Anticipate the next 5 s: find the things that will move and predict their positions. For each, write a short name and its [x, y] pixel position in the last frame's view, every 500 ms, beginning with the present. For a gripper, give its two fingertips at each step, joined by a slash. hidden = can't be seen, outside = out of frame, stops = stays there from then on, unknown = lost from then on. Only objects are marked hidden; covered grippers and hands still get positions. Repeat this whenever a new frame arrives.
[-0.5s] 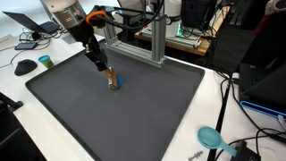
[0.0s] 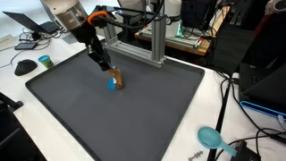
wooden roller with black mount: [115, 76] [121, 71] [126, 65] [130, 52] [133, 39] [136, 27] [143, 29] stops
gripper: [106, 59]/[106, 65] [115, 59]/[116, 65] [117, 51]/[121, 57] [119, 22]/[125, 26] [124, 7]/[131, 9] [130, 6]/[138, 8] [137, 10]/[145, 12] [138, 10]/[146, 12] [134, 7]/[149, 10] [129, 4]/[145, 8] [123, 6]/[139, 10]

